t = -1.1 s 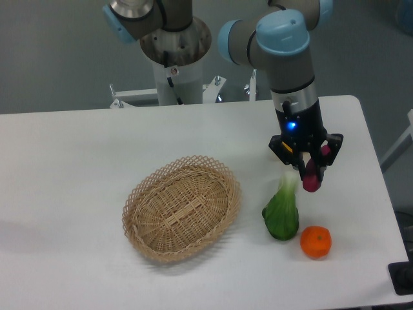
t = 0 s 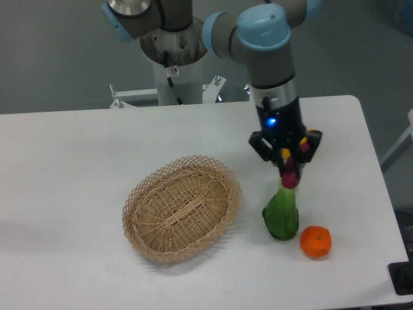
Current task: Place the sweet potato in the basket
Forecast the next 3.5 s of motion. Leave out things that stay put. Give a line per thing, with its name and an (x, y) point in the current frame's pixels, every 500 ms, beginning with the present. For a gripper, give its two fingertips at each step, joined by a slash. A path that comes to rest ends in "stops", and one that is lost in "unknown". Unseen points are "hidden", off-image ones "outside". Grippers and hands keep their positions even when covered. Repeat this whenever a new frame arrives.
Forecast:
purple sweet potato: (296, 166) (243, 189) (201, 207) (183, 216) (187, 220) (197, 222) stops
gripper: (299, 173)/(286, 173) (245, 191)/(233, 191) (199, 219)/(188, 219) (184, 222)/(174, 221) (193, 222)/(160, 218) (205, 229)/(168, 228) (260, 211)/(220, 213) (314, 175)/(273, 169)

